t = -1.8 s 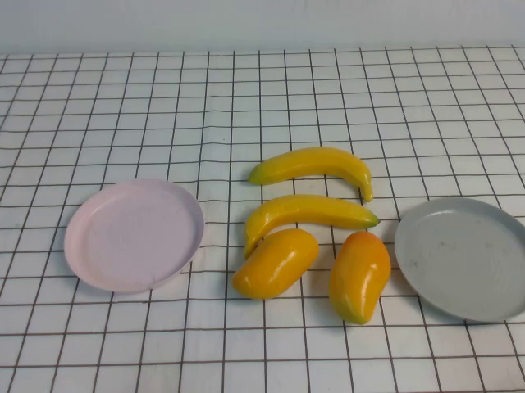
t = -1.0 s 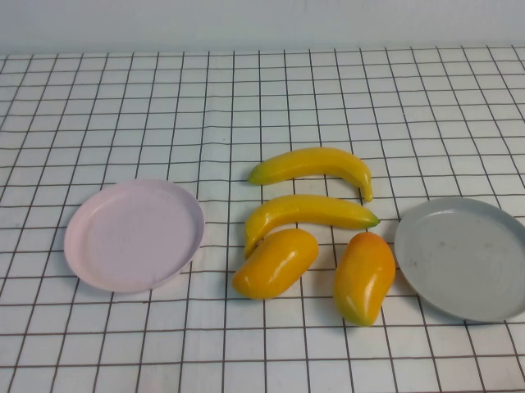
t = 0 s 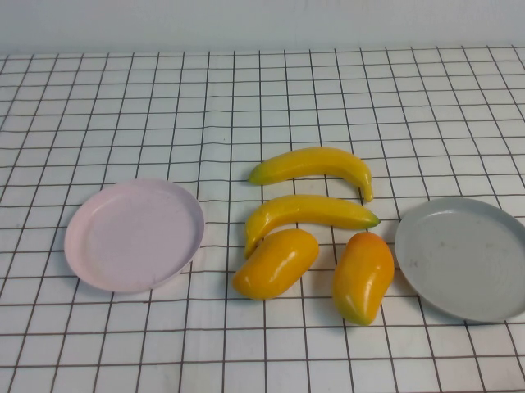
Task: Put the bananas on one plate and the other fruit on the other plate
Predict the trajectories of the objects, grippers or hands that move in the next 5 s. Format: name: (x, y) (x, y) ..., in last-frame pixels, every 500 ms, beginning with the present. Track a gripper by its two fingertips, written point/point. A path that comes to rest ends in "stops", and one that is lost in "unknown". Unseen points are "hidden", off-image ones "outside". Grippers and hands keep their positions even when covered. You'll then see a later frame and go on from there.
yellow mango: (276, 264) (276, 264) (276, 264) (276, 264) (276, 264) (272, 264) (265, 262) (259, 246) (169, 183) (124, 204) (116, 200)
robot's left gripper: outside outside outside (53, 221)/(53, 221) (194, 236)/(198, 241) (257, 196)/(291, 227) (249, 244)/(280, 276) (249, 245)/(276, 273) (149, 157)/(184, 183) (102, 203)/(137, 216) (101, 190)/(136, 203)

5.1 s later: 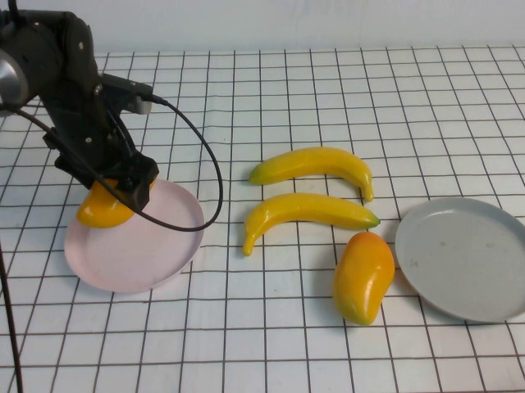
yellow mango: (116, 196) (122, 198) (113, 199) (134, 219) (139, 216) (139, 215) (139, 214) (139, 214) (139, 214) (139, 214) (143, 204)
orange mango with green tip: (363, 278) (363, 278) (363, 278) (363, 278) (363, 278) (364, 279) (360, 272) (243, 242) (173, 237) (121, 239) (142, 250)
robot's left gripper: (104, 190)/(139, 204) (111, 193)/(145, 206) (100, 196)/(136, 204) (118, 205)/(162, 213) (276, 198)/(319, 236) (337, 265)/(384, 297) (349, 274)/(386, 302) (232, 220)/(268, 249) (145, 224)/(169, 262) (105, 231)/(139, 259) (106, 209)/(143, 239)

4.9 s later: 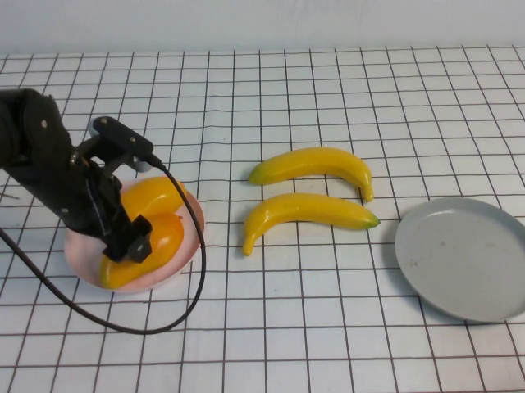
robot's left gripper: (106, 225)/(142, 255) (117, 155)/(146, 177) (41, 279)/(42, 279) outside outside stops

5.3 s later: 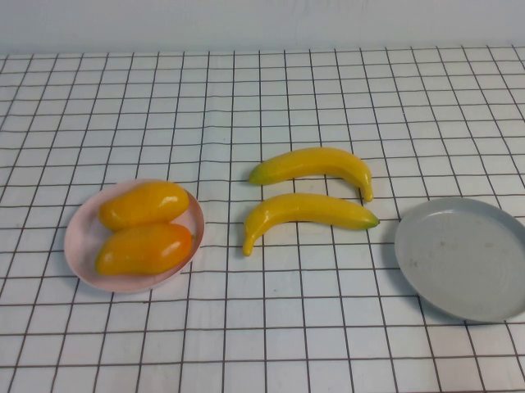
long yellow banana: (304, 213) (304, 213) (304, 213) (310, 200) (317, 187) (340, 185) (434, 226) (471, 246) stops
curved yellow banana: (315, 166) (315, 166) (315, 166) (315, 166) (315, 166) (315, 166) (315, 166) (315, 166) (315, 166) (314, 161) (312, 153)
robot's right gripper: outside outside outside (385, 218)/(400, 183) (322, 225)/(332, 195) (374, 171)/(392, 158) (502, 268)/outside (487, 260)/outside (390, 171)/(418, 148) (325, 175)/(340, 149) (330, 167)/(342, 153)

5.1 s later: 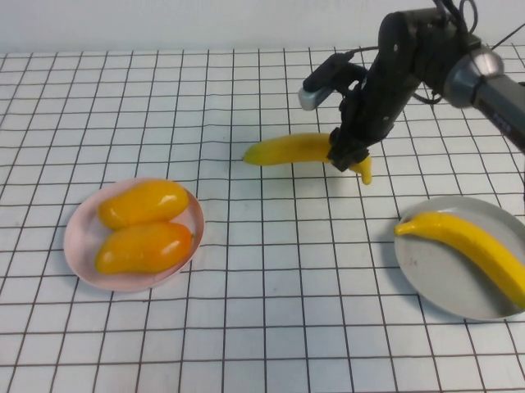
long yellow banana: (470, 246) (469, 246) (468, 248) (464, 253) (463, 260) (462, 262) stops
curved yellow banana: (312, 151) (415, 167) (454, 196) (470, 201) (468, 220) (471, 227) (473, 233) stops
robot's right gripper: (342, 166)/(356, 153) (462, 218)/(483, 207) (501, 220)/outside (517, 235)/outside (500, 255)/outside (495, 244)/outside (446, 236)/(476, 226) (408, 240)/(428, 226) (408, 207)/(410, 205) outside outside

